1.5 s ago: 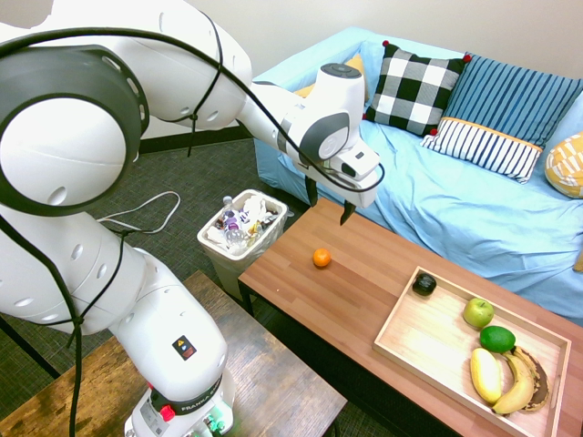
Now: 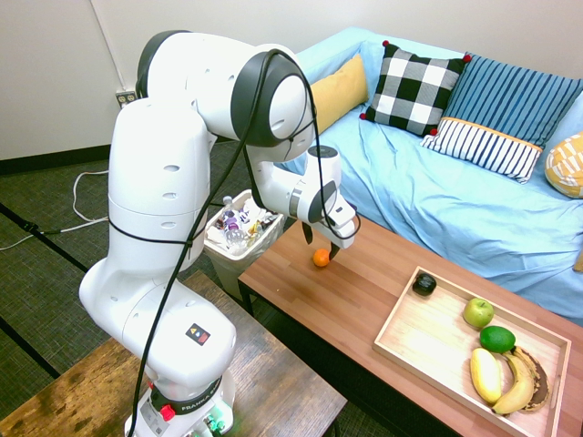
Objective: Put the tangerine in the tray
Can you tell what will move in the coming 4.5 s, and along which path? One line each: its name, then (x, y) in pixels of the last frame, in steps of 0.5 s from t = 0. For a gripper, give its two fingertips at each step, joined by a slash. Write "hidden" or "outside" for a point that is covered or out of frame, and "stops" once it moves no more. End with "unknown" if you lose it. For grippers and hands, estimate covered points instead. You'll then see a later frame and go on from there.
orange tangerine: (322, 258) (322, 258) (322, 258) (323, 259) (334, 253) (380, 267) (440, 325) (449, 350) stops
gripper: (331, 256)/(312, 241) (329, 261)/(311, 246) (330, 266)/(313, 251) (326, 265)/(313, 254) (325, 260)/(318, 254) (381, 261)/(374, 253) (442, 334)/(435, 323) (445, 356)/(438, 344) (446, 356)/(439, 345) (449, 364)/(435, 341)

